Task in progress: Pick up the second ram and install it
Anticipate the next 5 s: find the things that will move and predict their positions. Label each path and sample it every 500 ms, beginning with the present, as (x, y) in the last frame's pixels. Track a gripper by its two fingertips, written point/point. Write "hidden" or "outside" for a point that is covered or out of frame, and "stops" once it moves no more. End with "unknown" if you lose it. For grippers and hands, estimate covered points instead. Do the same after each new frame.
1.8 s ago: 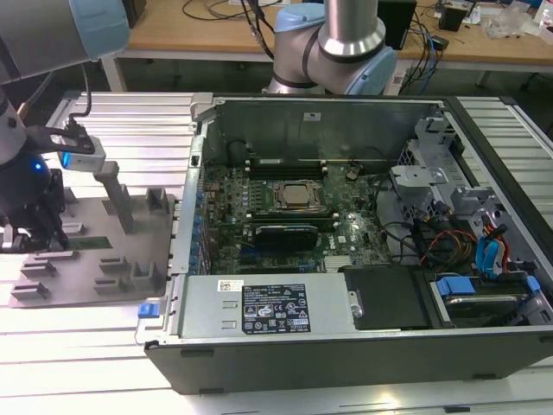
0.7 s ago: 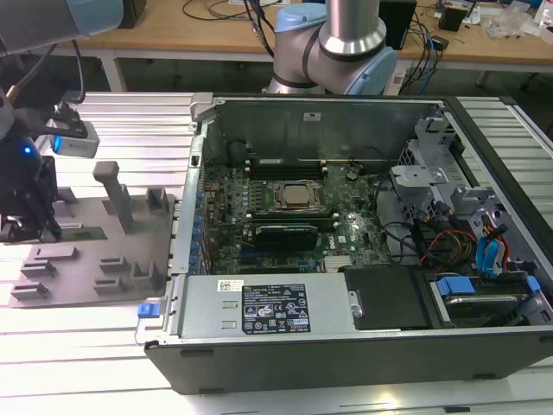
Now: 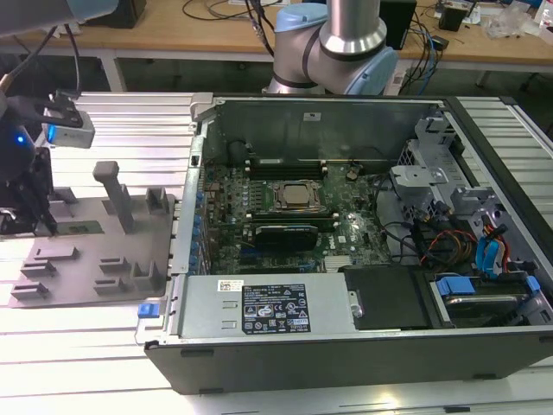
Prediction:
green RAM stick: (45, 230) (42, 227) (38, 223) (33, 216) (27, 209) (23, 204) (19, 199) (12, 189) (6, 180) (2, 169) (0, 155)
gripper: (41, 238)/(41, 239) (38, 234)/(38, 235) (35, 230)/(35, 230) (31, 223)/(31, 224) (27, 216)/(27, 217) (22, 210)/(22, 210) (18, 203)/(18, 204) (12, 194)/(12, 195) (6, 184)/(5, 185) outside outside

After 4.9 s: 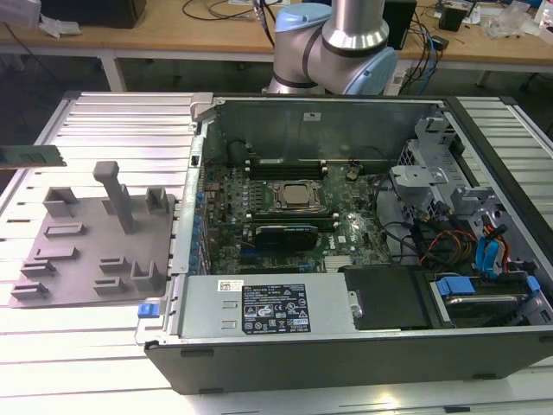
green RAM stick: (0, 158) (0, 144) (1, 136) (3, 136) (33, 136) (57, 137) (76, 137) (96, 136) (116, 135) (135, 135) (155, 134)
gripper: outside outside outside (6, 139)/(6, 140) (35, 140)/(35, 140) (63, 140)/(63, 141) (81, 140)/(81, 141) (96, 140)/(96, 141) (115, 140)/(114, 141) (135, 140)/(135, 140) (158, 137)/(157, 138)

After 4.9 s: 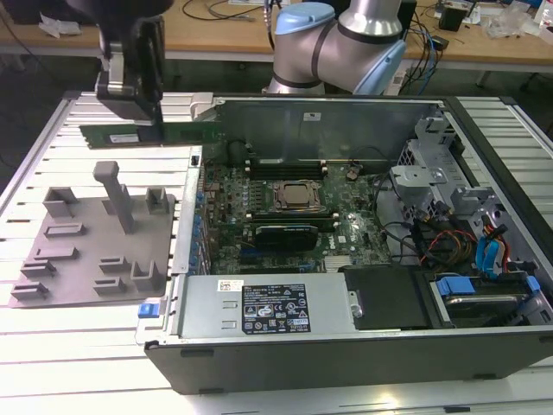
green RAM stick: (151, 134) (168, 133) (184, 132) (201, 131) (218, 130) (239, 133) (260, 136) (281, 140) (302, 143) (316, 148) (330, 153)
gripper: (151, 138)/(151, 139) (170, 136)/(170, 137) (186, 135)/(186, 136) (206, 134)/(206, 134) (222, 132)/(222, 133) (239, 128)/(239, 128) (260, 129)/(260, 130) (281, 138)/(282, 139) (301, 146)/(301, 146) (317, 153)/(317, 154) (335, 158)/(335, 158)

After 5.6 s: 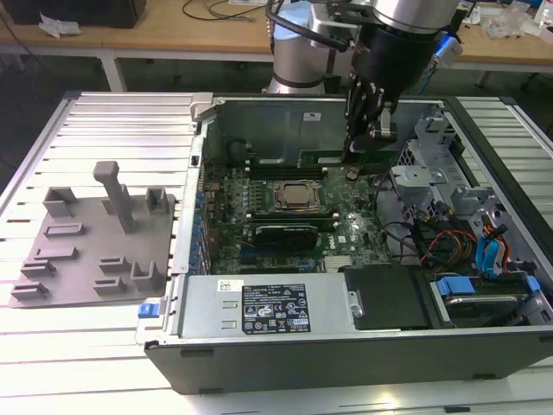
green RAM stick: (347, 159) (357, 165) (369, 171) (377, 178) (359, 181) (333, 186) (333, 186) (331, 186) (326, 187) (323, 190) (322, 195)
gripper: (348, 162)/(348, 162) (358, 168)/(359, 169) (366, 174)/(366, 174) (375, 182)/(375, 182) (350, 184)/(350, 185) (332, 192)/(332, 192) (332, 192)/(332, 192) (332, 192)/(332, 192) (326, 192)/(326, 192) (323, 195)/(323, 196) (322, 200)/(322, 201)

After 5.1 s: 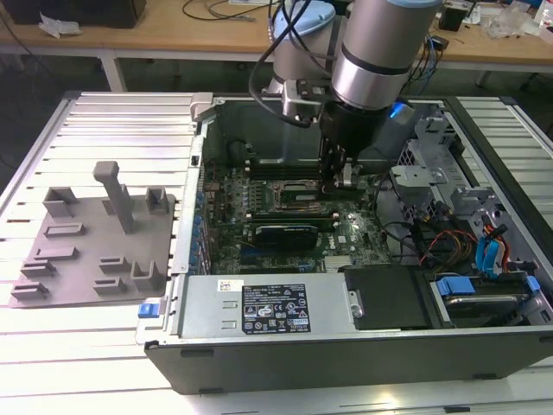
green RAM stick: (322, 195) (313, 199) (304, 204) (299, 207) (296, 209) (295, 210) (295, 211) stops
gripper: (321, 201)/(322, 202) (311, 204)/(312, 205) (302, 209)/(302, 209) (295, 213)/(295, 214) (293, 216)/(293, 216) (292, 217)/(292, 217) (292, 218)/(292, 218) stops

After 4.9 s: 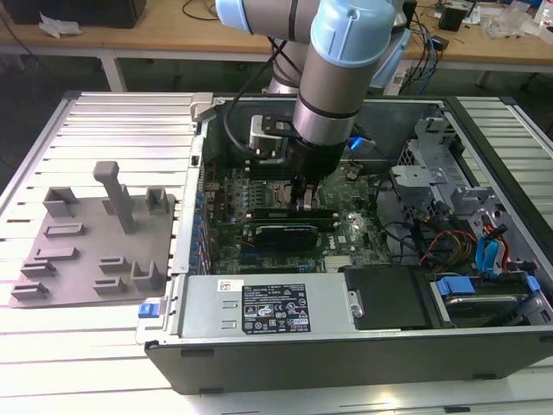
gripper: (292, 222)/(292, 222) (292, 220)/(292, 224) (294, 206)/(294, 210) (295, 202)/(295, 202) (304, 202)/(304, 202) (307, 202)/(307, 202) (324, 204)/(324, 204) (328, 214)/(328, 214) (327, 217)/(327, 217) (324, 213)/(324, 213) (306, 213)/(306, 213)

